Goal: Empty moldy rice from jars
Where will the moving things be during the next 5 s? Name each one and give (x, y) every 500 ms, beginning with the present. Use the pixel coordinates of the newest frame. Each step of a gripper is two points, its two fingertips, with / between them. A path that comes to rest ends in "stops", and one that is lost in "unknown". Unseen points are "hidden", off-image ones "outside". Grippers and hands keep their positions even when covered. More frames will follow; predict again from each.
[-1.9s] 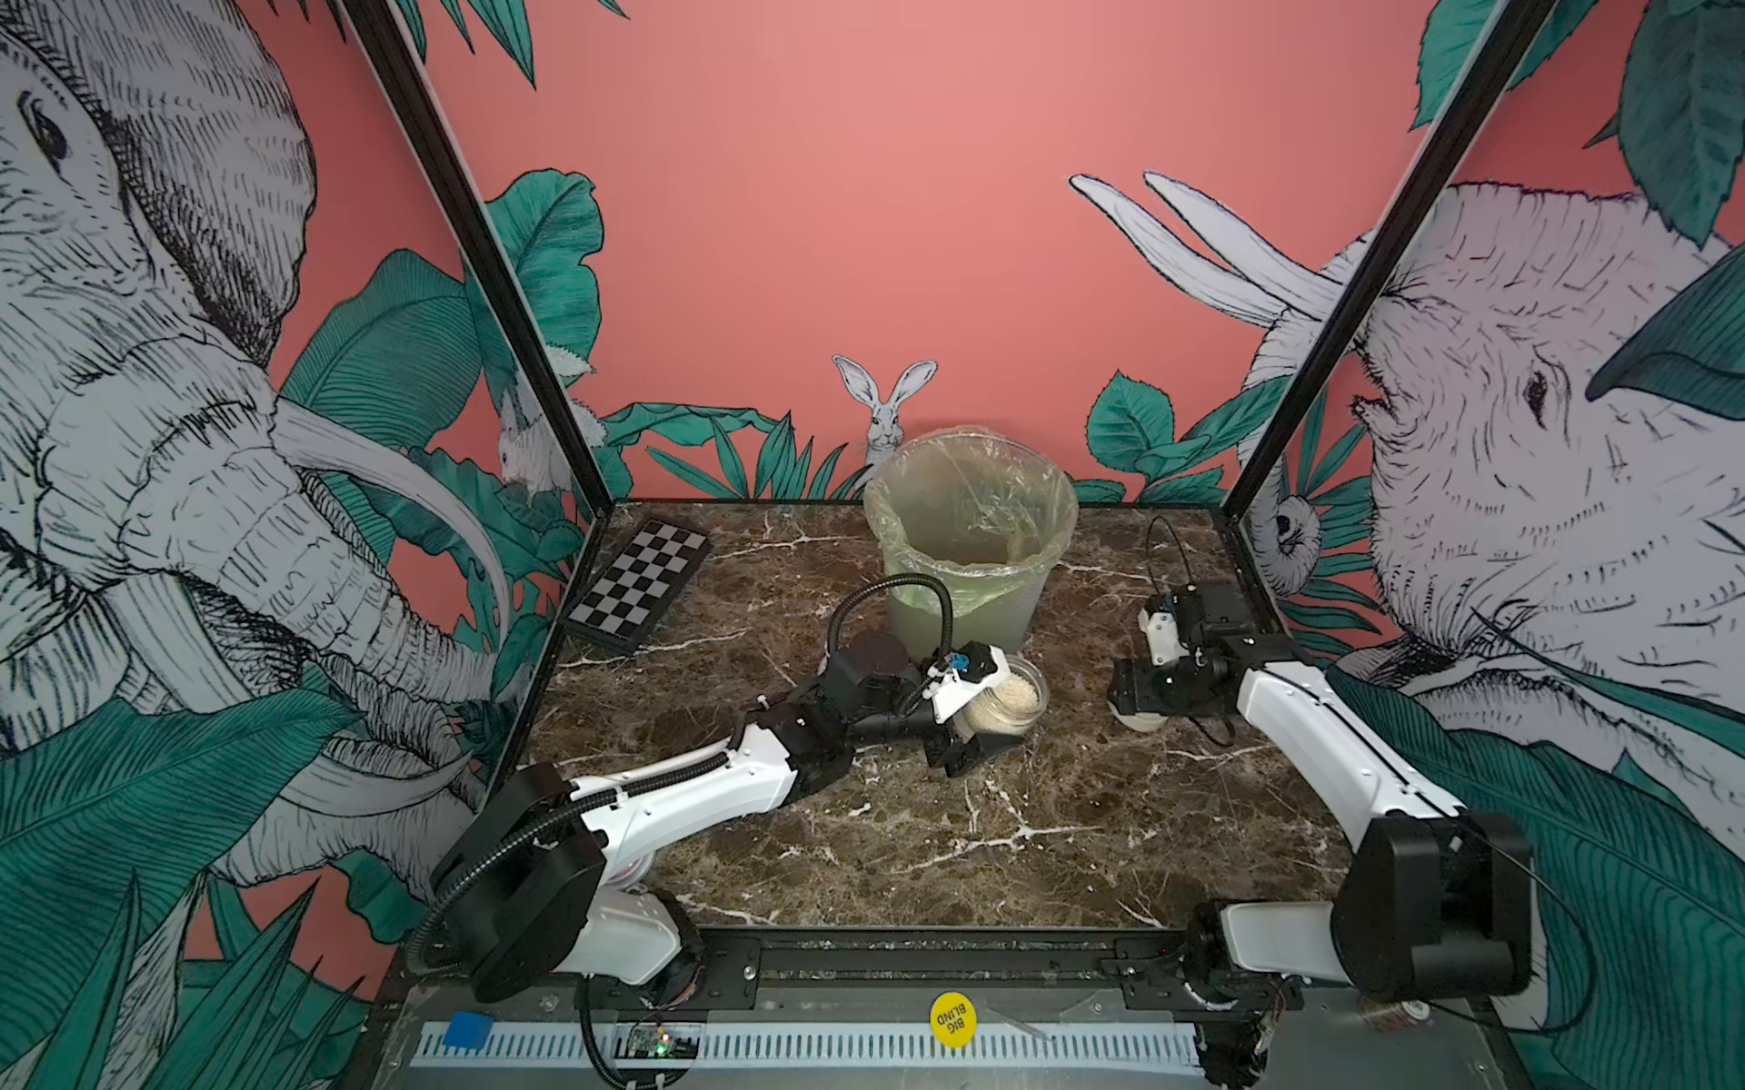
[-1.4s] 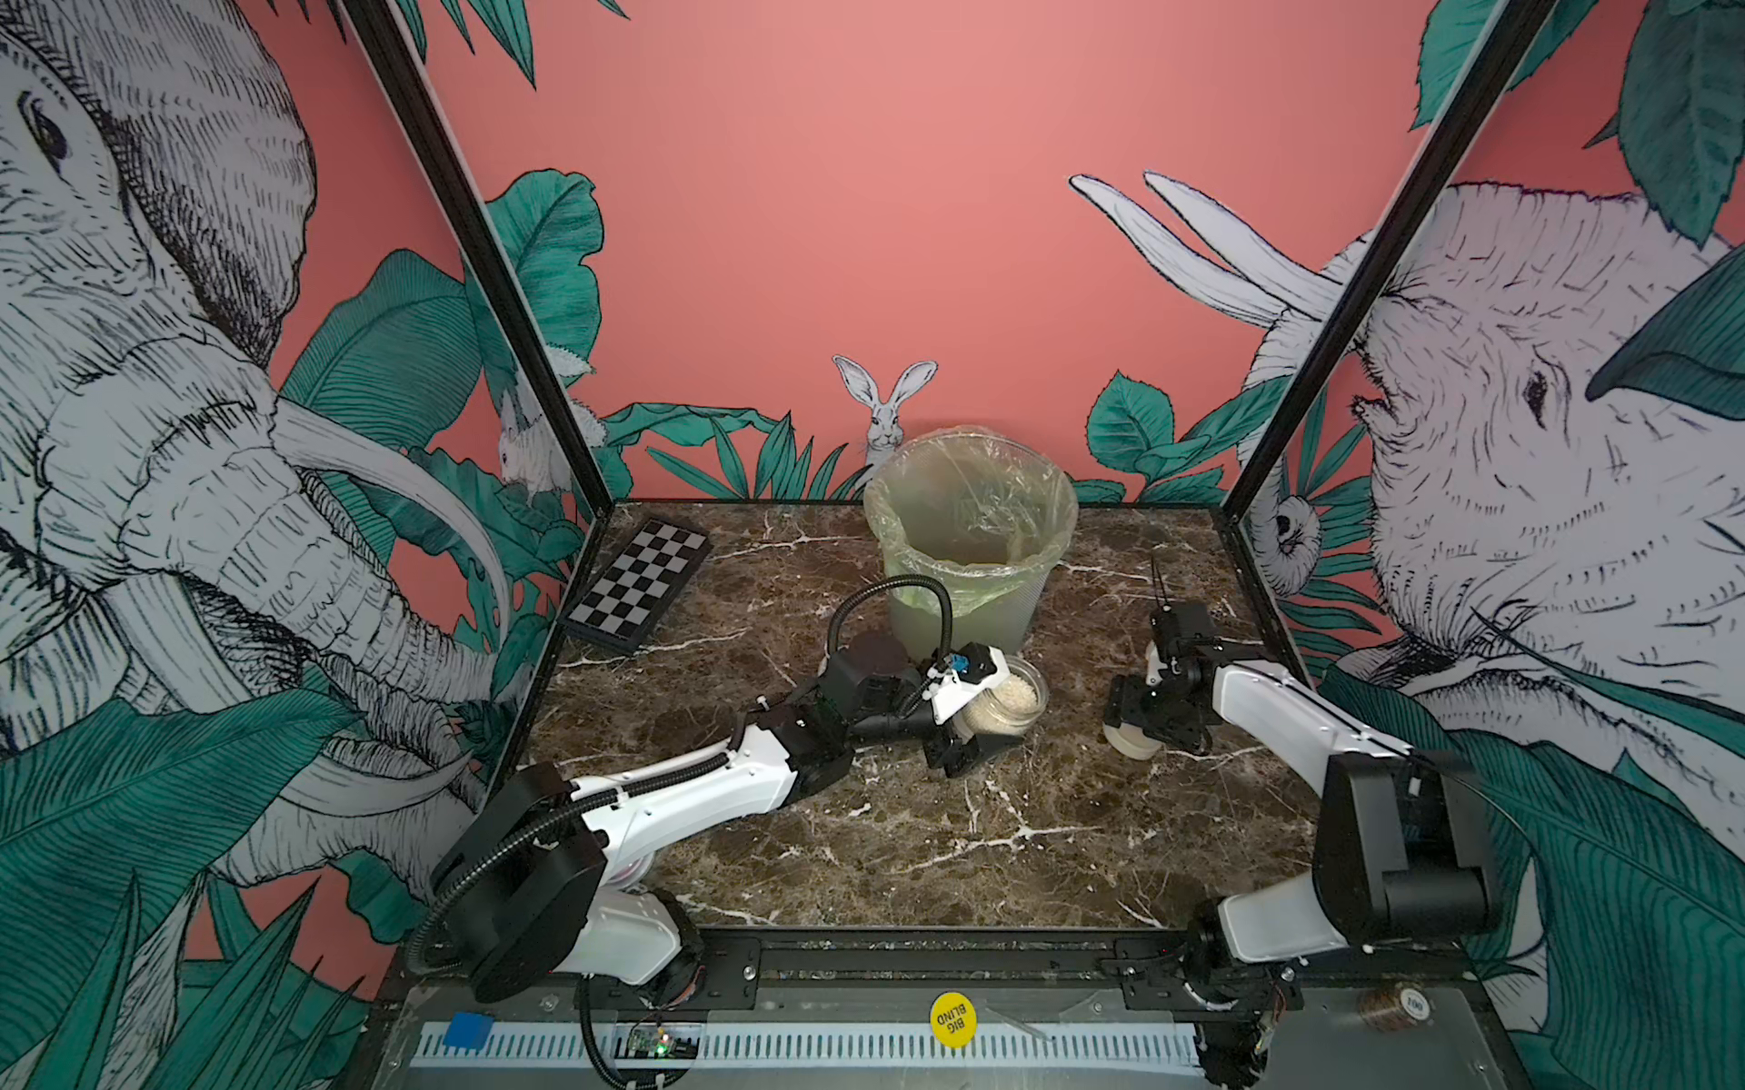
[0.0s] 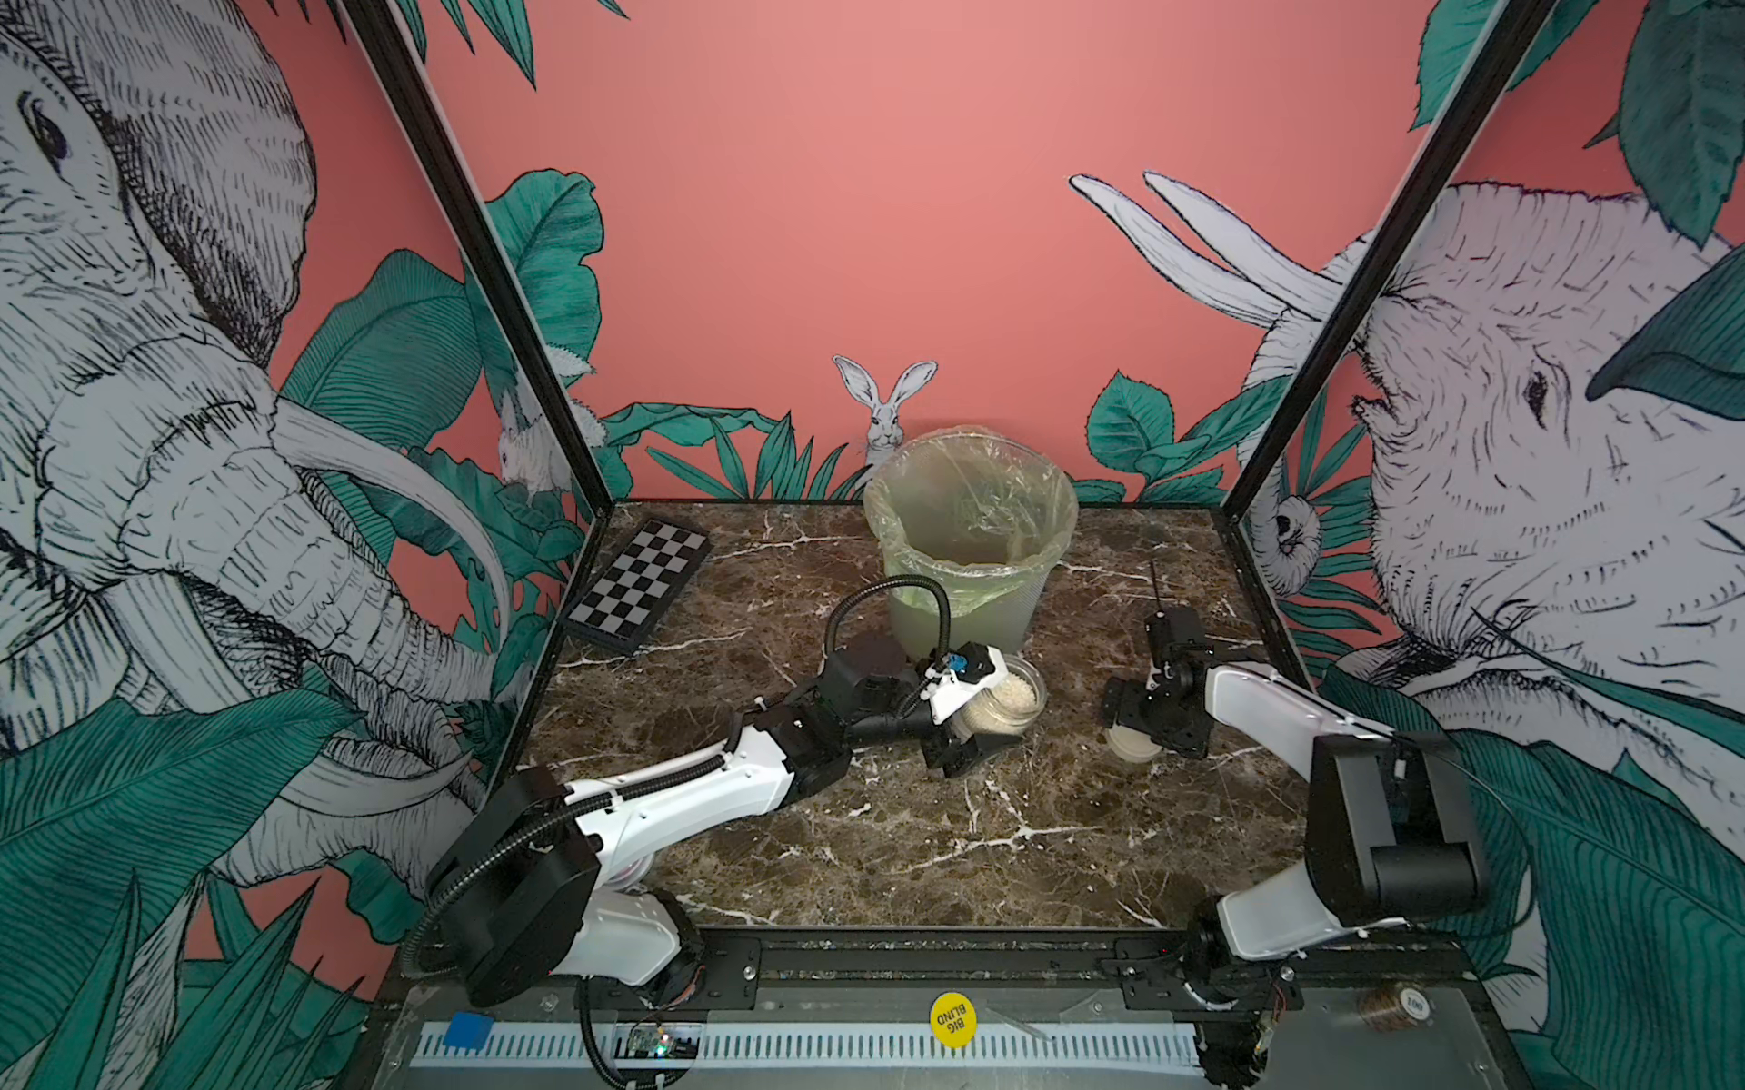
clear jar of rice: (1001, 706) (1006, 674) (1012, 643) (1018, 597) (1014, 550) (1014, 527) (1008, 520) (999, 517) stops
robot's left gripper: (996, 677)/(1019, 737) (987, 672)/(1013, 731) (999, 616)/(1029, 679) (1009, 568)/(1038, 630) (997, 521)/(1028, 574) (1007, 510)/(1037, 561) (995, 499)/(1026, 548) stops
robot's right gripper: (1106, 717)/(1167, 742) (1133, 674)/(1200, 695) (1104, 632)/(1152, 659) (1083, 581)/(1112, 601) (1034, 569)/(1071, 562) (1001, 525)/(1046, 514) (984, 502)/(1027, 494) stops

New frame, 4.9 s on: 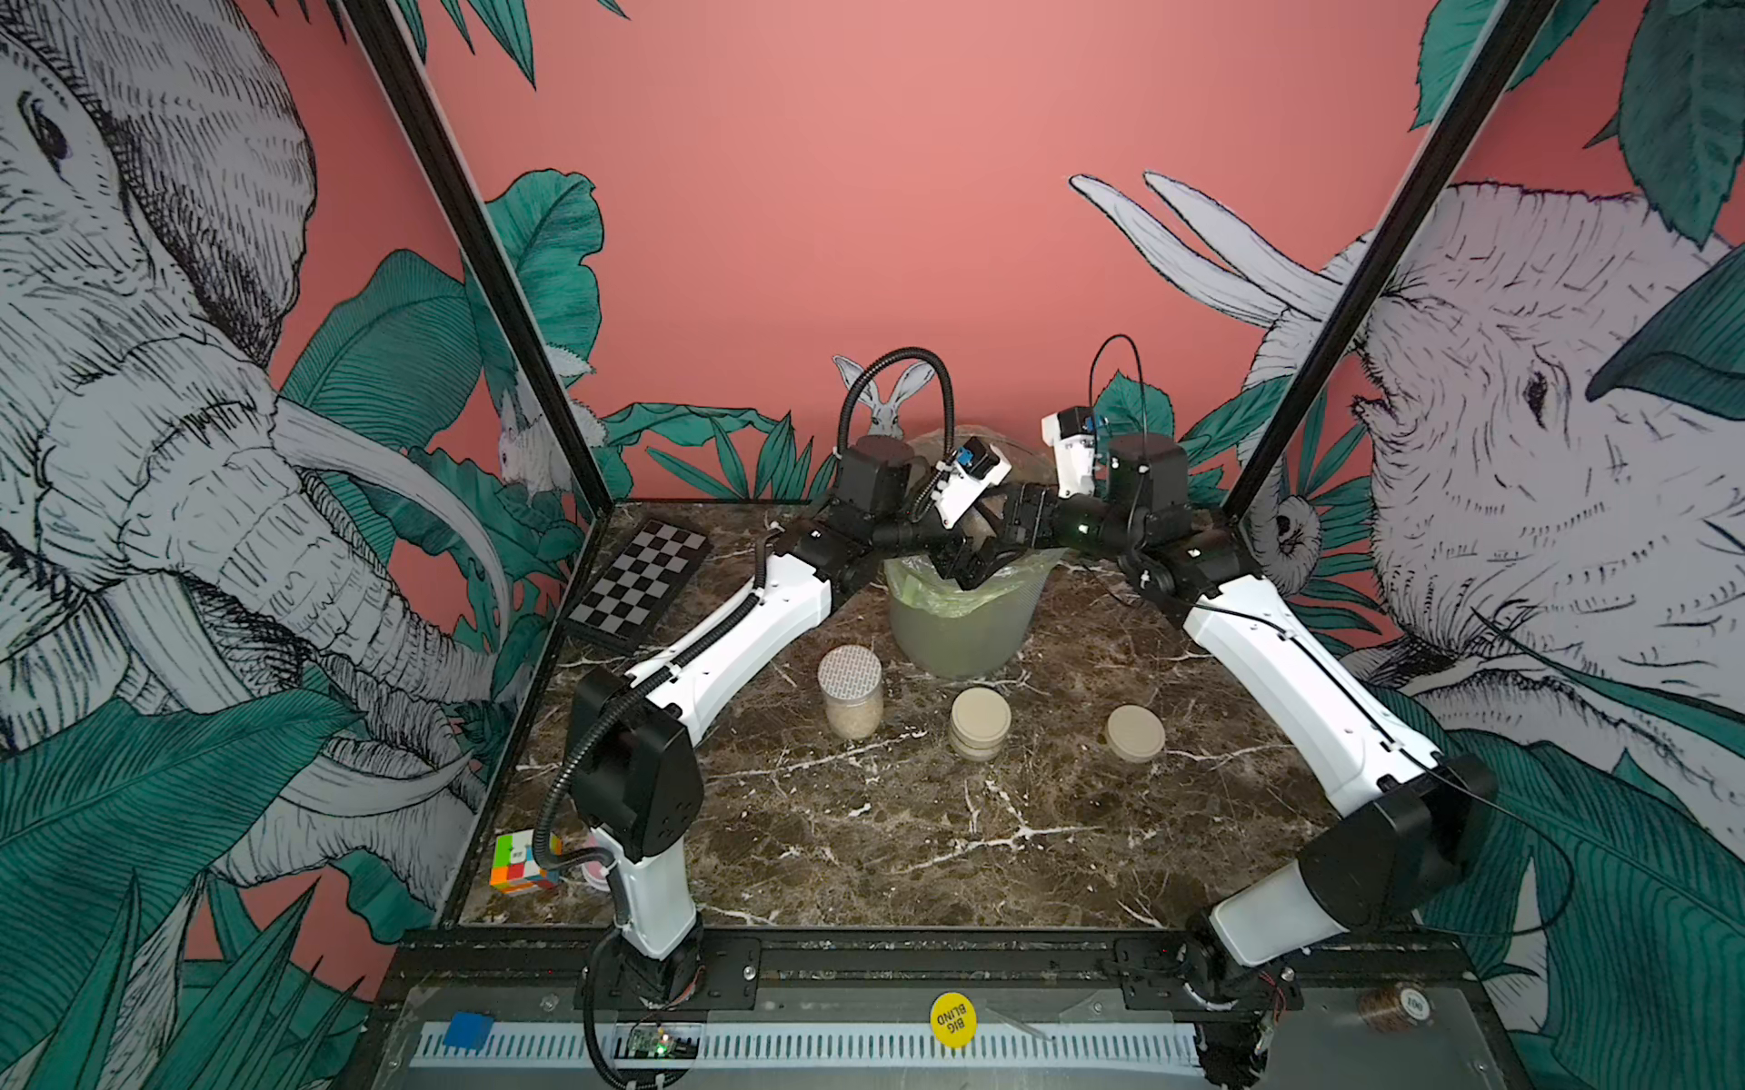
clear jar of rice: (990, 510) (985, 499) (989, 477) (995, 452) (973, 455) (951, 457) stops
robot's left gripper: (990, 498)/(1025, 549) (983, 482)/(1023, 537) (937, 463)/(997, 492) (932, 475)/(987, 474) (931, 496)/(976, 477) (930, 495)/(972, 470) (933, 483)/(967, 455) (927, 482)/(953, 445) (929, 479)/(953, 439) stops
robot's right gripper: (974, 499)/(1013, 500) (972, 490)/(1011, 497) (979, 455)/(1008, 481) (985, 419)/(1002, 457) (970, 433)/(985, 475) (956, 427)/(967, 472) (957, 417)/(964, 463) (950, 420)/(955, 467) stops

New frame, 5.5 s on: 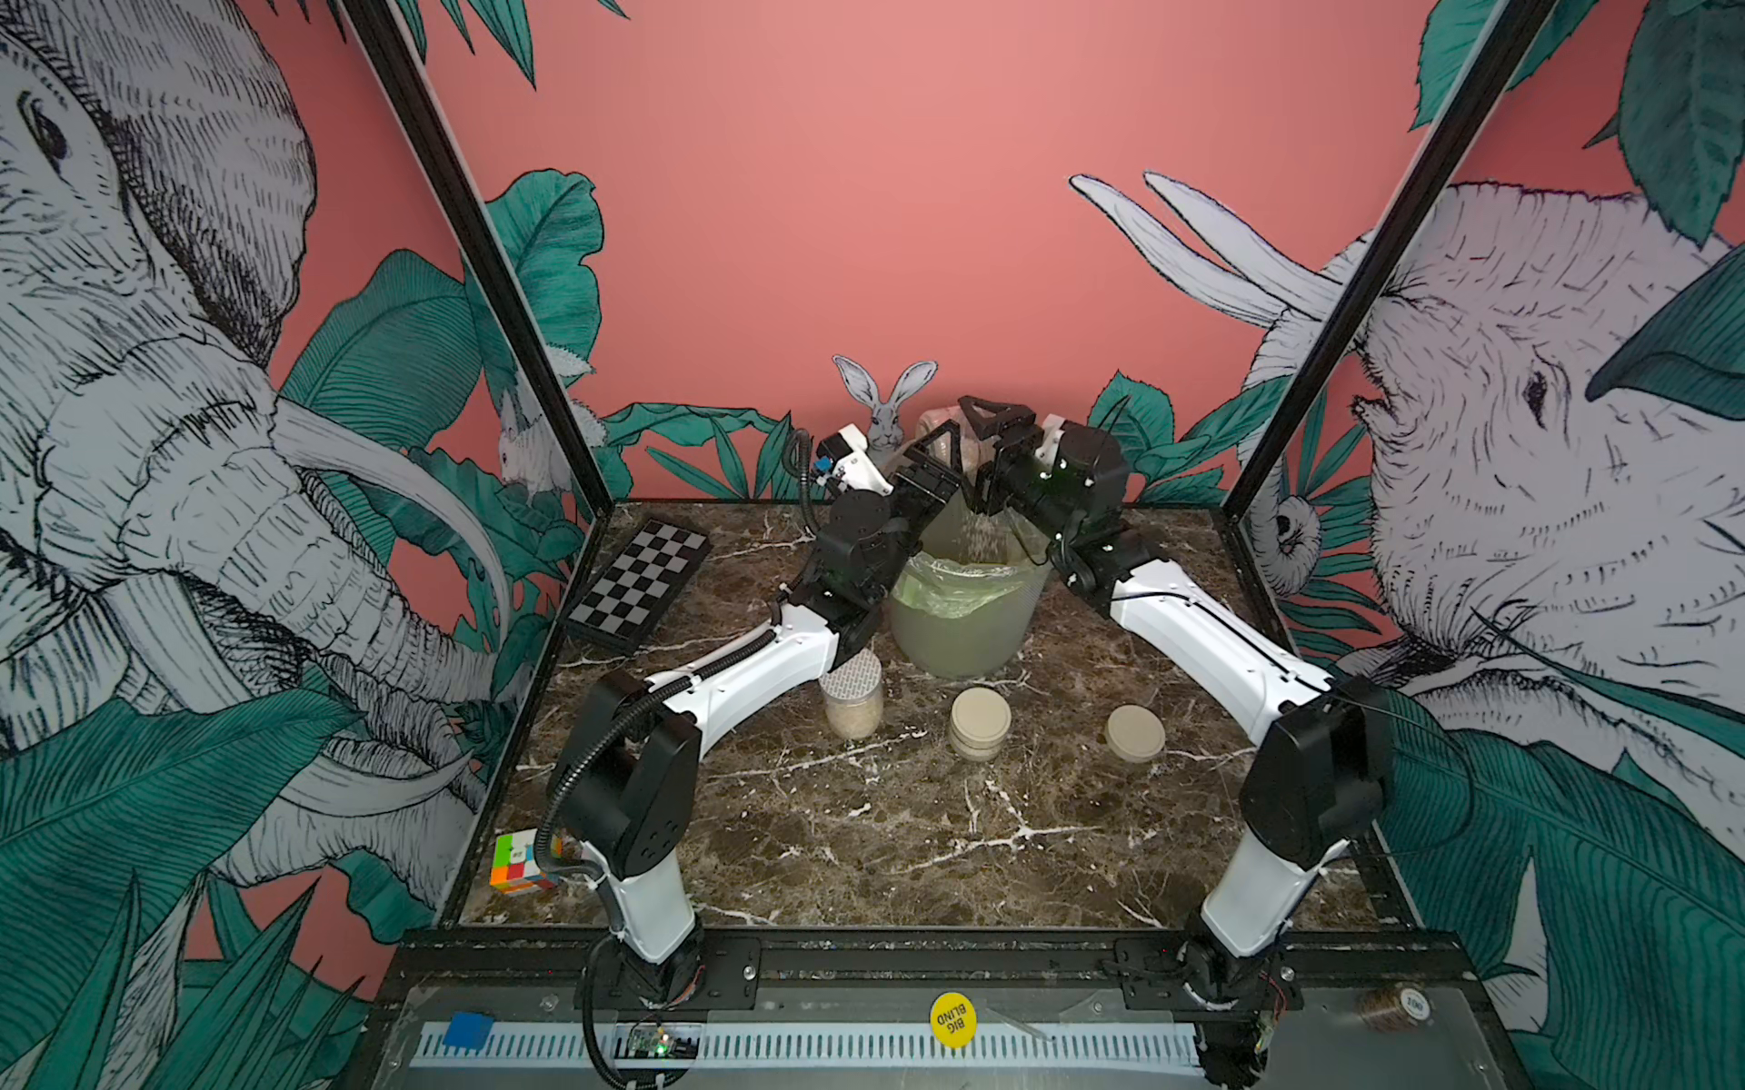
robot's right gripper: (959, 405)/(951, 454) (958, 411)/(951, 460) (955, 423)/(949, 472) (955, 424)/(949, 474) (957, 428)/(950, 477) (944, 432)/(940, 492) (960, 438)/(960, 498) (983, 439)/(995, 498) (991, 436)/(1018, 488) stops

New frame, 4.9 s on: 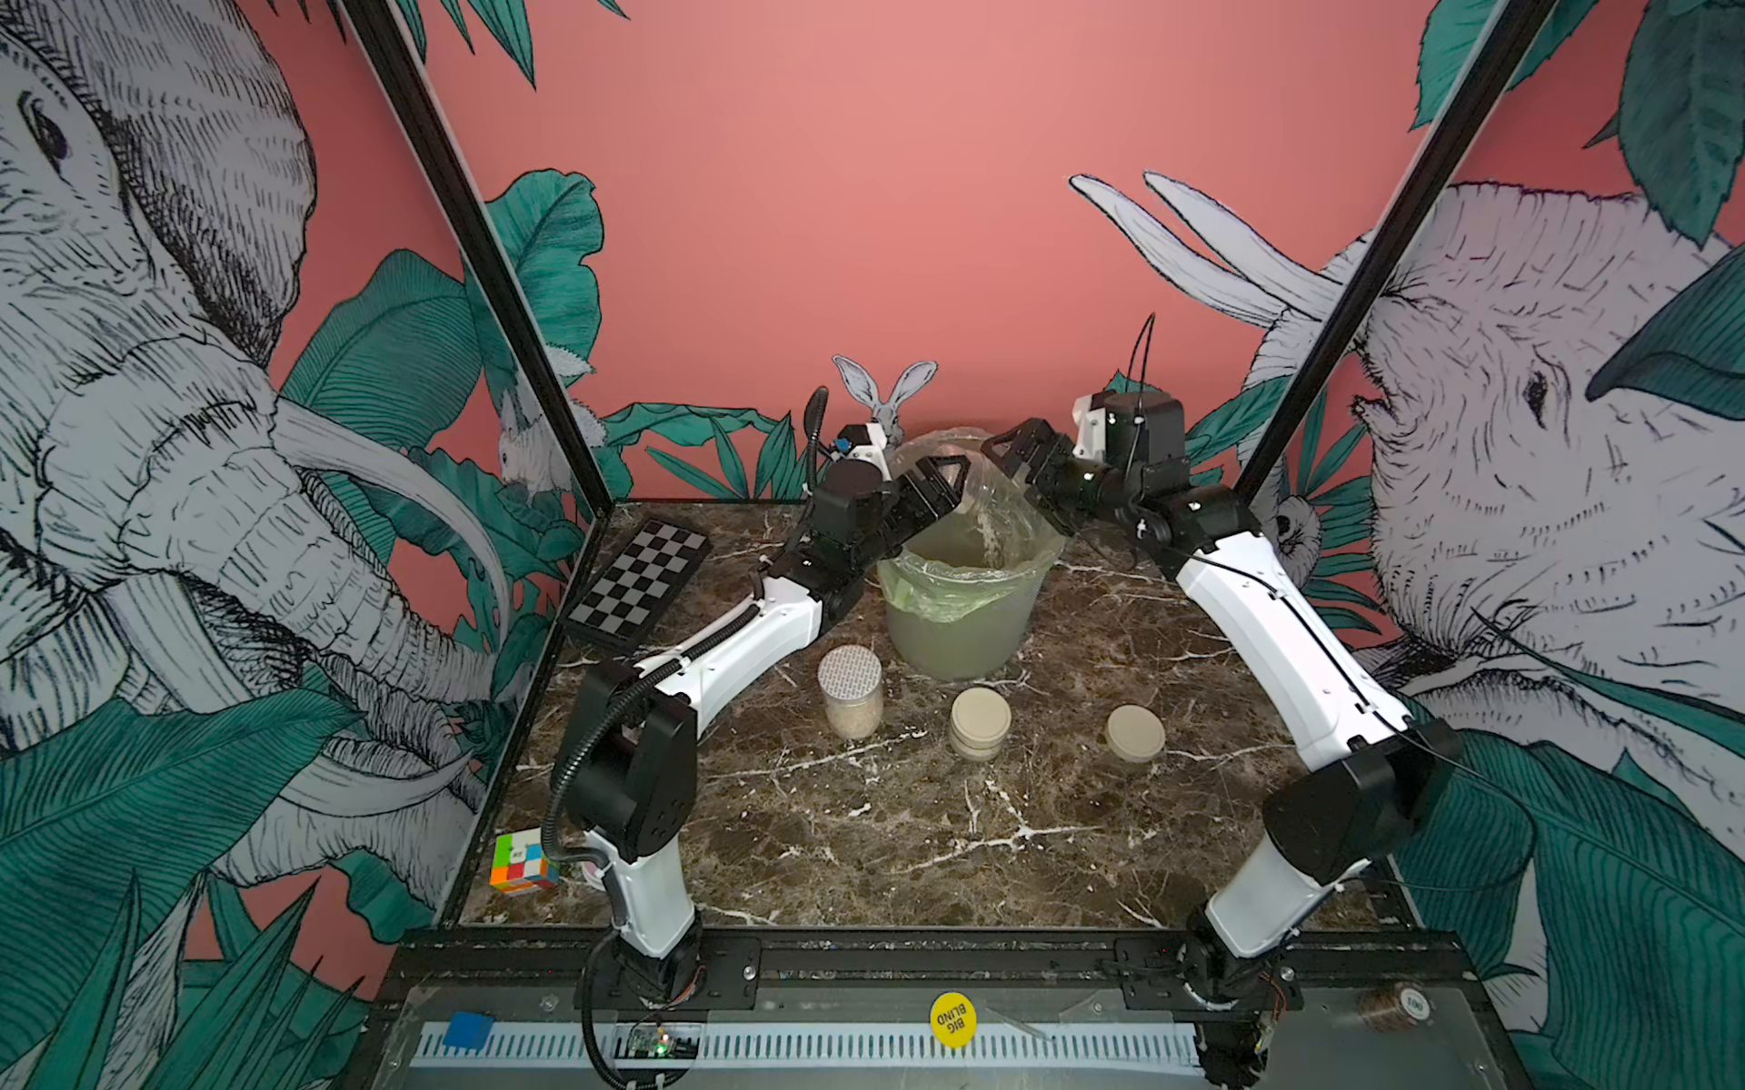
robot's left gripper: (928, 487)/(961, 460) (927, 472)/(963, 448) (921, 482)/(964, 463) (920, 464)/(968, 454) (919, 472)/(971, 473) (926, 466)/(980, 486) (919, 473)/(970, 501) (927, 472)/(978, 499) (924, 481)/(974, 507) (910, 482)/(962, 508) (924, 469)/(976, 493)
robot's right gripper: (987, 447)/(1023, 491) (983, 454)/(1021, 495) (989, 450)/(1027, 491) (990, 446)/(1029, 483) (996, 443)/(1037, 479) (998, 443)/(1039, 479) (996, 452)/(1037, 487) (992, 451)/(1031, 485) (973, 462)/(1026, 469) (972, 477)/(1025, 478) (996, 448)/(1047, 456)

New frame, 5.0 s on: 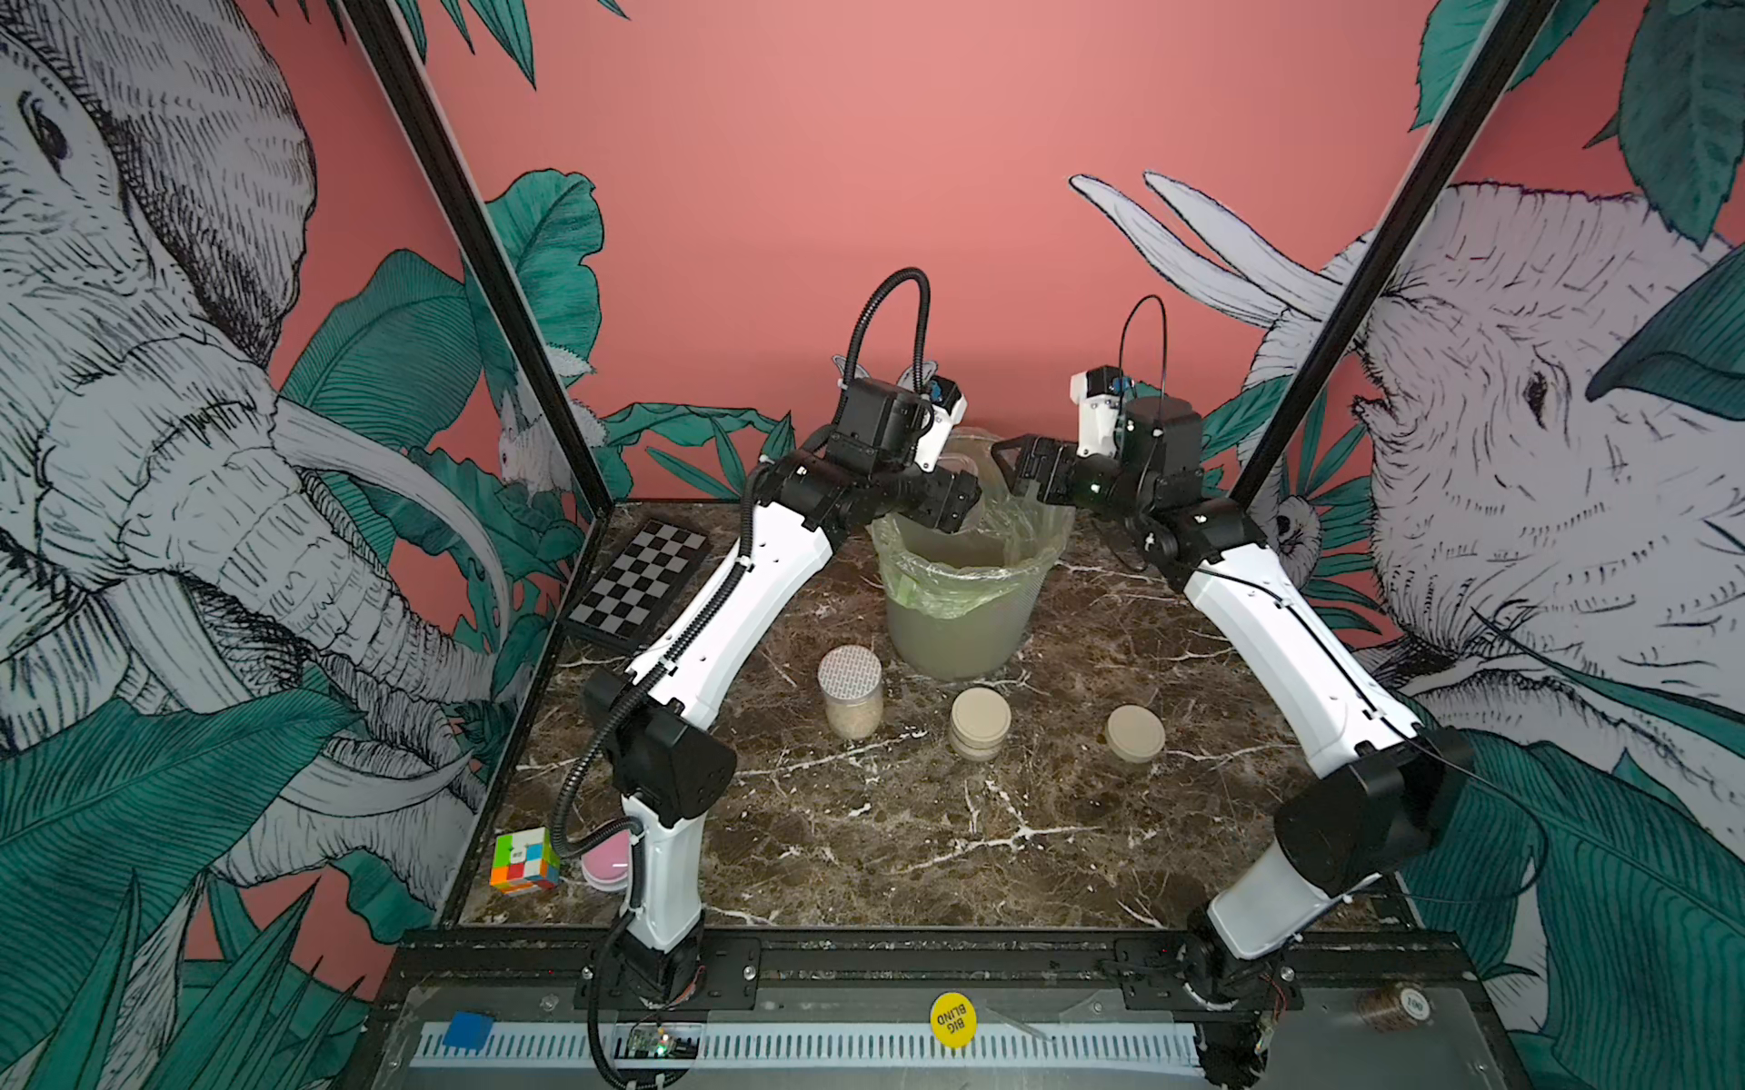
clear jar of rice: (954, 488) (960, 485) (952, 464) (950, 452) (952, 447) (954, 441) (957, 439) (962, 437) (993, 414) (1076, 465) (1118, 577)
robot's left gripper: (924, 469)/(976, 493) (931, 477)/(981, 479) (920, 453)/(961, 442) (917, 441)/(951, 427) (920, 441)/(953, 426) (923, 439)/(955, 426) (928, 438)/(960, 425) (932, 441)/(963, 427) (936, 439)/(979, 430) (911, 481)/(968, 484) (817, 597)/(886, 602)
robot's right gripper: (996, 448)/(1047, 456) (1048, 433)/(1069, 473) (1024, 439)/(1013, 491) (990, 431)/(972, 482) (979, 415)/(956, 466) (965, 398)/(942, 449) (963, 403)/(943, 448) (960, 404)/(949, 445) (994, 380)/(992, 420) (1102, 408)/(1119, 445) (1098, 576)/(1143, 597)

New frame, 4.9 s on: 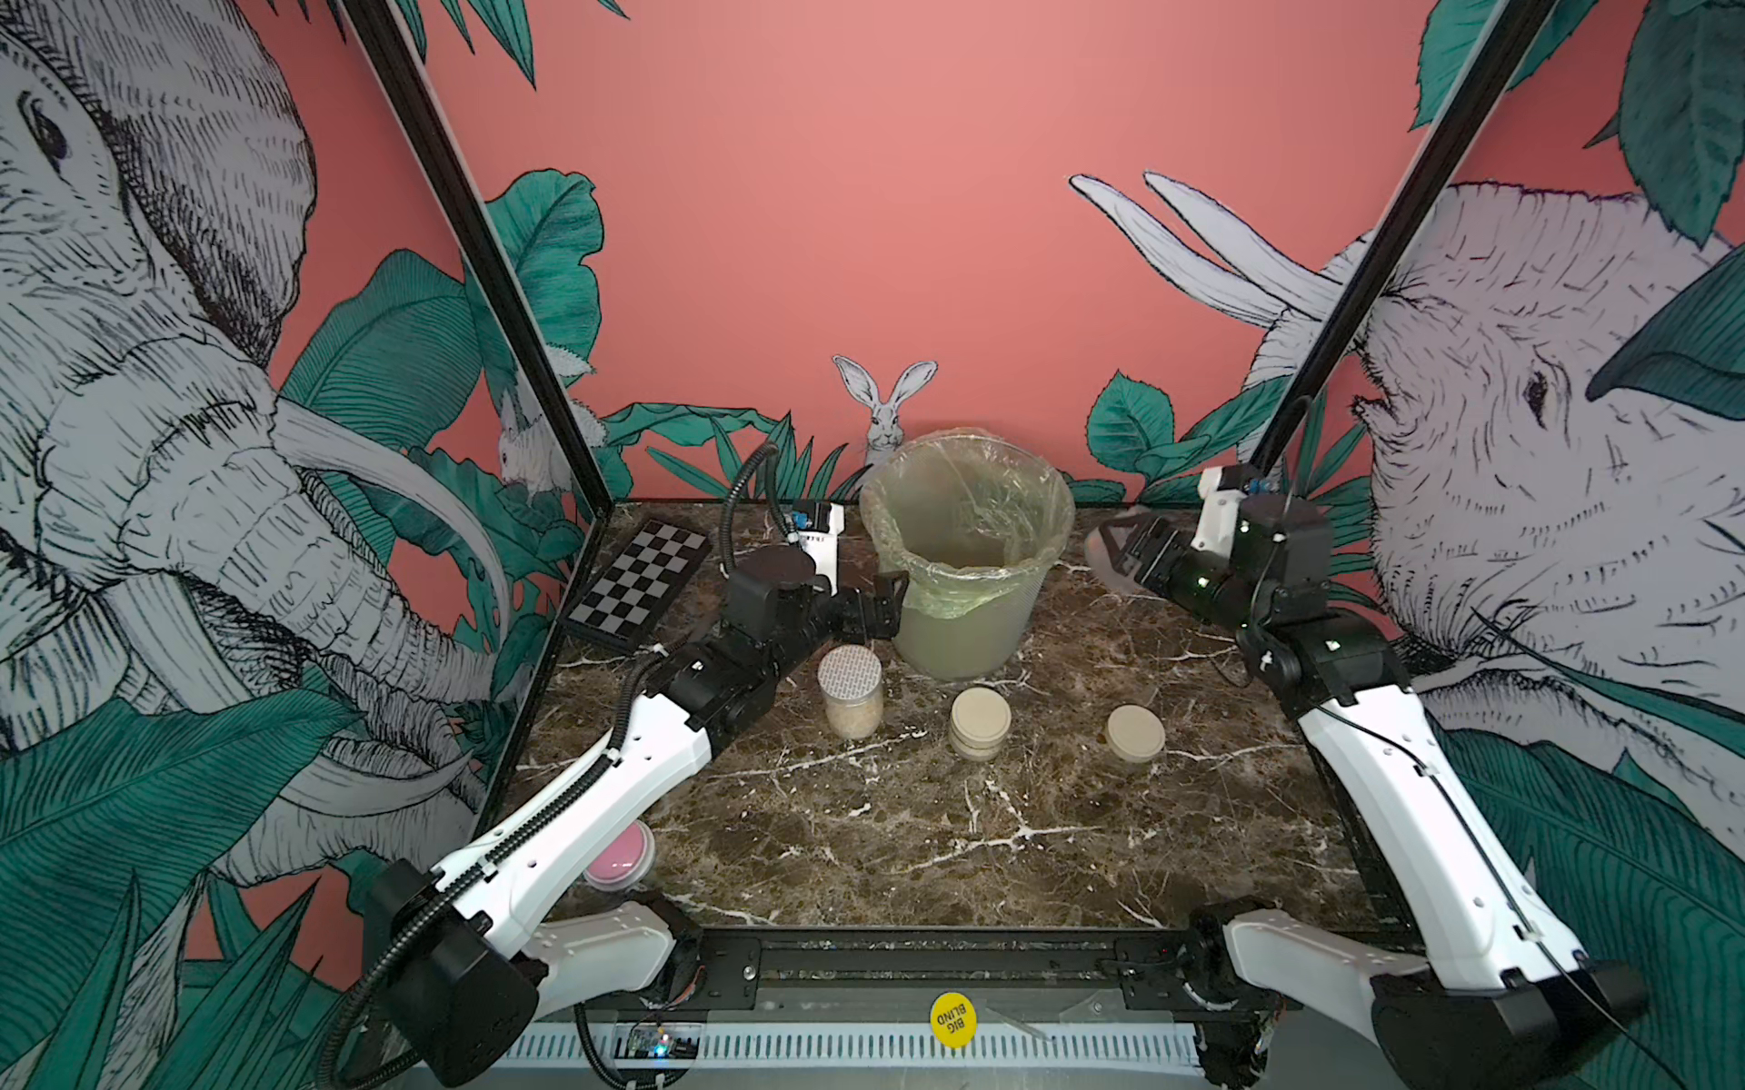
clear jar of rice: (1121, 553) (1110, 644) (1093, 668) (1086, 674) (1081, 678) (1078, 681) (1080, 684) (1085, 689) hidden (1085, 689) (1085, 689)
robot's left gripper: (837, 569)/(904, 575) (787, 623)/(857, 626) (775, 631)/(846, 635) (773, 632)/(844, 637) (774, 624)/(845, 627) (770, 634)/(841, 636) (765, 644)/(837, 647) (750, 671)/(822, 672) (745, 688)/(816, 690) stops
robot's right gripper: (1106, 525)/(1146, 550) (1092, 659)/(1142, 673) (1074, 653)/(1124, 662) (1072, 653)/(1121, 663) (1065, 663)/(1113, 675) (1059, 664)/(1116, 679) (1060, 655)/(1122, 671) (1051, 631)/(1118, 639) (1006, 693)/(1073, 685) (951, 738)/(1013, 720) (948, 729)/(1011, 713)

